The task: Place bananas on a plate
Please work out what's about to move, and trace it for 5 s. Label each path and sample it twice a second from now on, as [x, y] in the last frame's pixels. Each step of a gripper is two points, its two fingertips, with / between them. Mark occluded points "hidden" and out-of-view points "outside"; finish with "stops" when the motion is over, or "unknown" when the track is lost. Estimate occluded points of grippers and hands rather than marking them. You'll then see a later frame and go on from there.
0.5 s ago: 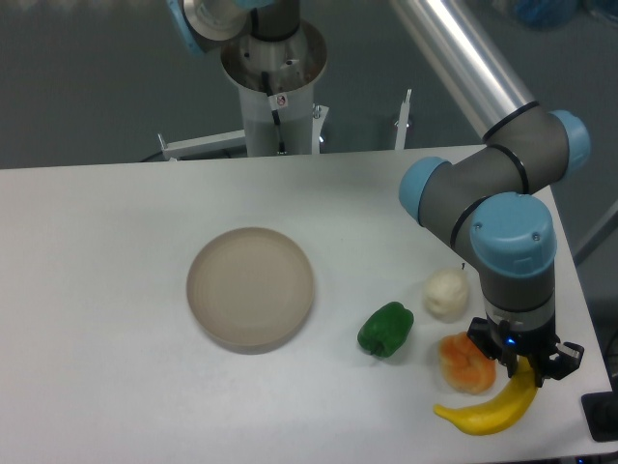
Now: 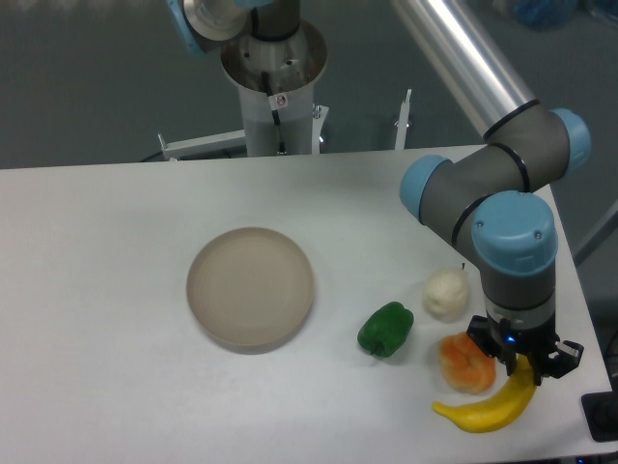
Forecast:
yellow banana: [497, 406] [460, 371] [422, 336] [377, 316] [326, 313] [275, 309] [253, 307] stops
gripper: [538, 380]/[516, 372] [530, 364]/[508, 356] [484, 315]/[464, 308] [390, 277]/[372, 270] [319, 268]/[302, 263] [301, 278]/[285, 274] [285, 277]/[269, 272] [279, 277]/[264, 273] [278, 282]/[263, 277] [295, 290]/[249, 276] [331, 282]/[280, 270]

